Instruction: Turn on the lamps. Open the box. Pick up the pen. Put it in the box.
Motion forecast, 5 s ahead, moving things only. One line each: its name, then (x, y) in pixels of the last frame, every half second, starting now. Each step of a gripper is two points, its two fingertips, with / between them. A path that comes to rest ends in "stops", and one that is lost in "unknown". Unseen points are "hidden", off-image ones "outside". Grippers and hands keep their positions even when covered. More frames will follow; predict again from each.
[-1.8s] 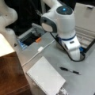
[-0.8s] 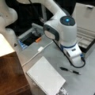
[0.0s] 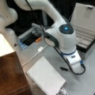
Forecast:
black pen: (71, 71) (71, 71) (71, 71) (71, 71) (71, 71) (70, 71) (70, 71) (69, 71) (69, 67) (69, 60) (70, 54)
gripper: (72, 71)/(67, 61) (73, 73)/(67, 64) (73, 75)/(68, 66) (73, 77)/(67, 67) (73, 77)/(67, 67) (72, 75)/(68, 68) (70, 73)/(69, 71) (69, 71)/(69, 70) (69, 67)/(68, 66) (70, 60)/(69, 58) (70, 54)/(70, 53)

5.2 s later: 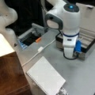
black pen: (70, 51) (71, 46) (72, 40) (73, 36) (74, 33) (75, 32) (76, 32) (76, 33) (75, 34) (75, 35) (75, 36)
gripper: (70, 52)/(70, 51) (70, 47)/(71, 46) (71, 41)/(71, 40) (72, 37)/(73, 36) (74, 33)/(75, 32) (76, 32)/(77, 31) (77, 33)/(78, 32) (77, 33)/(78, 32) (77, 33)/(77, 32) (75, 35)/(78, 33) (73, 37)/(79, 31)

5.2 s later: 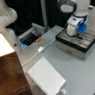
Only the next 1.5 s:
gripper: (73, 36)/(79, 30) (71, 34)/(78, 28) (69, 36)/(76, 29) (65, 39)/(73, 32)

